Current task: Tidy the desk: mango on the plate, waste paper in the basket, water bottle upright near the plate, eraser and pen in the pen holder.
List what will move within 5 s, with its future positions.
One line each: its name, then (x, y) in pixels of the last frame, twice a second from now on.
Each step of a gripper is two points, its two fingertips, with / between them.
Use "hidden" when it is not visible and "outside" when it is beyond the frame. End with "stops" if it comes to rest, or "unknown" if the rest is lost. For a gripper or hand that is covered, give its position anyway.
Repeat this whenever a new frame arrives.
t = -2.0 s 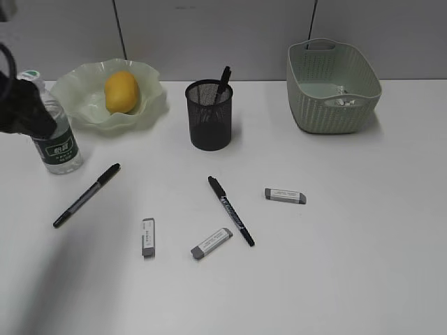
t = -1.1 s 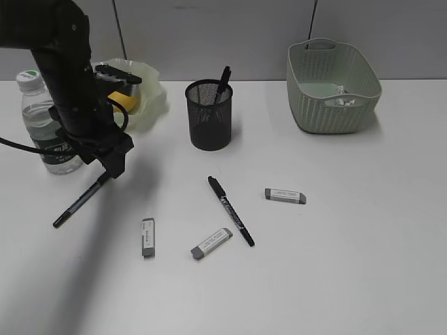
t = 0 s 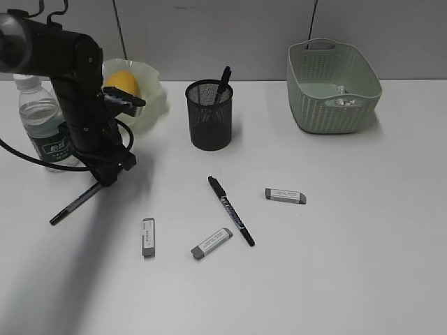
black marker pen: (85, 196) (105, 170) (162, 73) (185, 84) (207, 95) (211, 103) stops
robot's left gripper: (106, 179)/(111, 182) (121, 152)/(127, 155) (170, 36)/(177, 36) (204, 15)/(211, 15) (206, 62)/(217, 63) (201, 58)/(223, 59) (171, 79)/(193, 86) (105, 91)/(128, 99) outside/(22, 101) outside outside

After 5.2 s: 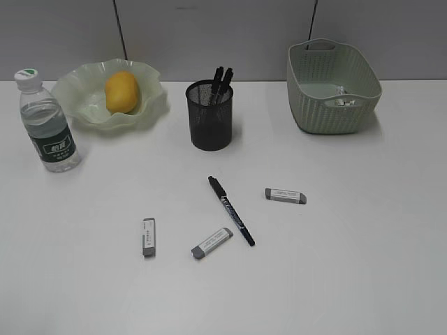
black marker pen: (231, 211) (231, 211) (231, 211) (231, 211) (231, 211) (231, 211) (231, 211) (230, 209) (228, 204) (223, 191) (197, 112)
robot's right gripper: outside outside outside (313, 145)/(343, 133) (233, 167)/(258, 155) (211, 181)/(235, 171) (204, 189)/(226, 182) (207, 191)/(226, 184) (211, 194)/(224, 189) (206, 176)/(214, 173) (180, 85)/(189, 82)

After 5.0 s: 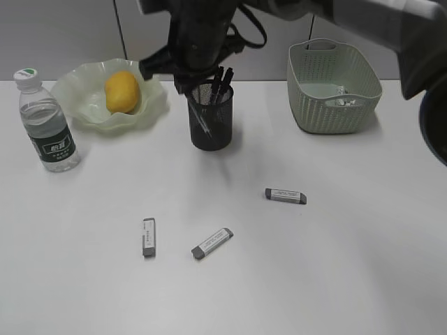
black marker pen: (197, 112) (202, 62) (204, 83) (205, 99) (205, 105) stops
robot's right gripper: (180, 85)/(189, 82) (189, 12)/(197, 9) (188, 46)/(195, 44) (185, 66)/(209, 59) (218, 26)/(248, 14) (314, 14)/outside outside outside outside stops

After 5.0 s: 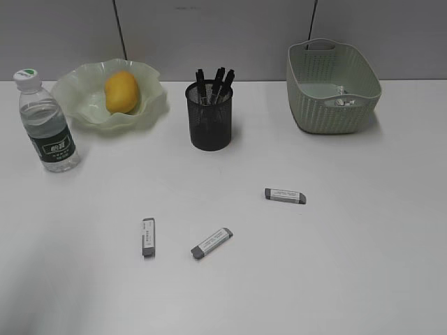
grey eraser with white sleeve: (148, 237) (148, 237) (148, 237) (148, 237) (148, 237) (148, 237) (159, 197) (176, 136) (194, 75) (203, 66) (208, 92)
robot's left gripper: outside (52, 188)/(82, 186) (117, 219)/(147, 219) (129, 232)/(159, 231) (129, 238)/(158, 237) (132, 229)/(156, 228) (137, 229)/(153, 228) (157, 179)/(168, 179) (187, 41)/(198, 41) (205, 64)/(215, 65) (192, 73)/(218, 76)

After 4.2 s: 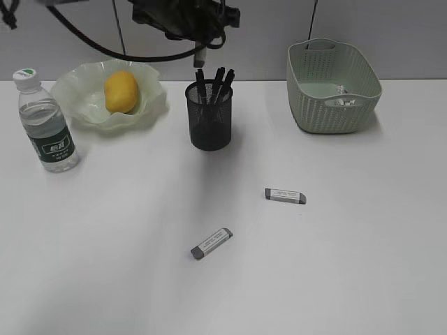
grey eraser with white sleeve: (200, 50) (205, 76) (210, 102) (214, 123) stops
robot's left gripper: (199, 35)/(209, 36) (201, 71)/(217, 72) (184, 70)/(211, 71) (162, 65)/(193, 68) (149, 86)/(174, 92) (30, 118)/(59, 122) outside outside stops
robot's right gripper: outside outside outside outside outside outside outside outside outside outside (423, 168)/outside

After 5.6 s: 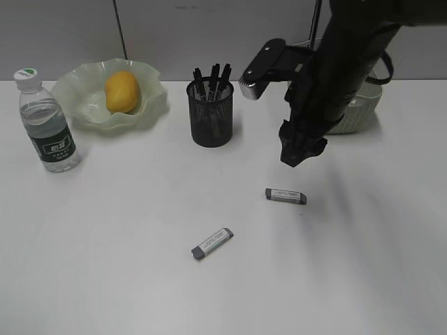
grey eraser with white sleeve: (285, 196) (285, 196) (284, 191) (282, 185) (273, 171) (239, 127) (205, 84) (198, 93) stops
robot's right gripper: (290, 160)/(301, 137) (285, 200)/(287, 177) (279, 206)/(281, 185) (272, 199)/(273, 191) (251, 161)/(254, 154) (193, 39)/(200, 33) (190, 68)/(199, 61) (184, 63)/(205, 47) (236, 63)/(259, 47) (312, 90)/(338, 77) (430, 173)/outside

